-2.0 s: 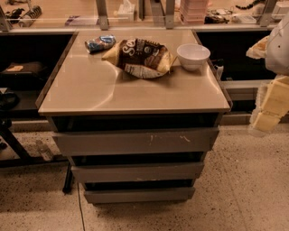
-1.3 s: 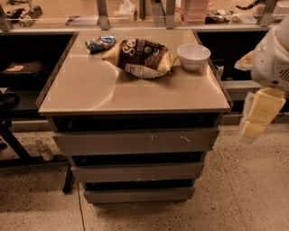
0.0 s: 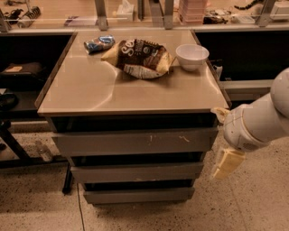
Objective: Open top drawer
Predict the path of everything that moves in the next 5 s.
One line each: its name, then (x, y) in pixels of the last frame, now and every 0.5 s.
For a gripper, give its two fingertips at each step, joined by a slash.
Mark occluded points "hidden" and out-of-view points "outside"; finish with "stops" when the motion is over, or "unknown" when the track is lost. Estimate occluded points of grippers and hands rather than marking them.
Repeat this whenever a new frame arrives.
robot gripper with yellow fingers: (211, 110)/(215, 178) (214, 105)/(213, 174) (207, 110)/(206, 177) (195, 122)/(195, 187) (185, 130)/(185, 190) (177, 122)/(178, 179) (175, 119)/(176, 175) (177, 116)/(179, 170) (181, 111)/(182, 163) (181, 115)/(182, 165) (178, 117)/(179, 160)

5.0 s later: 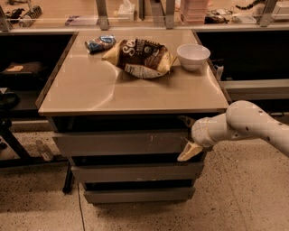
gray wooden drawer: (136, 134) (136, 137) (135, 139) (135, 140) (135, 142) (135, 143) (135, 142) (134, 142) (134, 145) (134, 147) (133, 149)
robot gripper with yellow fingers: (178, 117)/(179, 160) (177, 126)/(177, 149) (179, 132)/(179, 147) (181, 134)/(180, 148) (182, 137)/(181, 150) (183, 139)/(183, 156) (184, 135)/(184, 168) (189, 131)/(190, 177) (189, 138)/(189, 171) (189, 146)/(189, 165) (186, 151)/(186, 162)

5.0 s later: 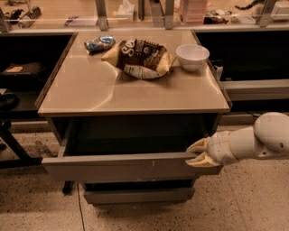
robot gripper with yellow fingers: (186, 151)/(186, 162) (186, 150)/(186, 161) (186, 148)/(186, 158) (186, 138)/(187, 171) (187, 129)/(192, 186) (186, 133)/(190, 182) (182, 143)/(182, 170) (183, 153)/(184, 171) (184, 157)/(185, 173) (184, 158)/(185, 175) (184, 158)/(185, 176)

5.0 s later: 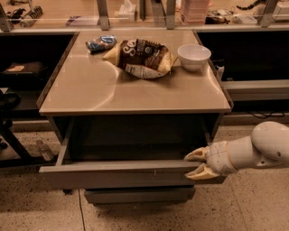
gray wooden drawer: (134, 153) (134, 155) (134, 156) (133, 158) (133, 159) (133, 160) (133, 162) (133, 163) (133, 164) (133, 166) (133, 167)
robot gripper with yellow fingers: (184, 158)/(185, 176) (187, 158)/(190, 184) (189, 163)/(189, 180) (189, 166)/(190, 184) (189, 168)/(190, 185) (190, 170)/(191, 188) (190, 172)/(191, 190) (190, 175)/(192, 193) (191, 177)/(193, 196) (193, 180)/(195, 199) (194, 183)/(197, 202)

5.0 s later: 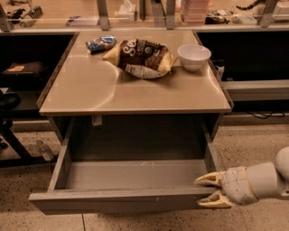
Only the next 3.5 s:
gray wooden drawer: (133, 167) (132, 170) (132, 172) (132, 172) (131, 173) stops
robot gripper with yellow fingers: (194, 183)/(197, 202) (195, 187)/(198, 207) (196, 190)/(199, 210) (196, 190)/(199, 210) (196, 193)/(199, 213) (197, 193)/(199, 213) (197, 195)/(200, 216) (197, 195)/(200, 216)

